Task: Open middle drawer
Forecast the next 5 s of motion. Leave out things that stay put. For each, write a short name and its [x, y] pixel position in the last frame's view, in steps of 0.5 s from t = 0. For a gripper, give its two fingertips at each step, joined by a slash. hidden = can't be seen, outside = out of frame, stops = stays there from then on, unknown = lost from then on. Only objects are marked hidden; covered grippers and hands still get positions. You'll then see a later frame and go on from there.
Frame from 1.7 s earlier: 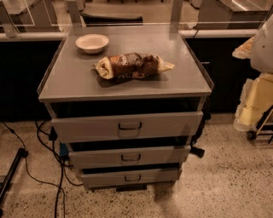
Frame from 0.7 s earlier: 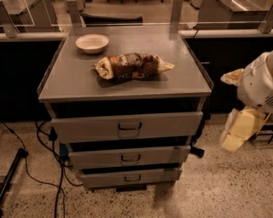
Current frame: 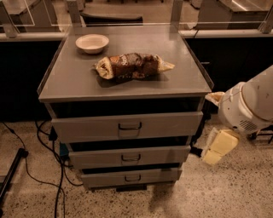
robot gripper: [206, 97]/[206, 162] [196, 113]/[197, 176] [186, 127]/[186, 186] [180, 135]/[178, 191] [179, 137]/[178, 192] [177, 143]/[177, 196] [172, 148]/[173, 198] [169, 151]/[169, 197] [168, 151]/[167, 196] [167, 149]/[166, 193] [165, 145]/[164, 187]

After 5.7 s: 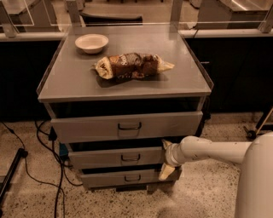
gray drawer with black handle: [130, 155] [130, 155] [130, 155] [130, 155] [130, 155] [130, 156] [130, 158] [130, 161] [131, 166] [131, 169] [131, 172]
robot gripper: [163, 140]/[161, 179] [161, 139]/[160, 177] [160, 138]/[158, 176] [159, 140]/[158, 178] [159, 141]/[157, 180] [159, 142]/[158, 181] [160, 145]/[160, 184] [162, 149]/[162, 187] [164, 158]/[168, 195] [168, 162]/[174, 198] [172, 166]/[180, 200]

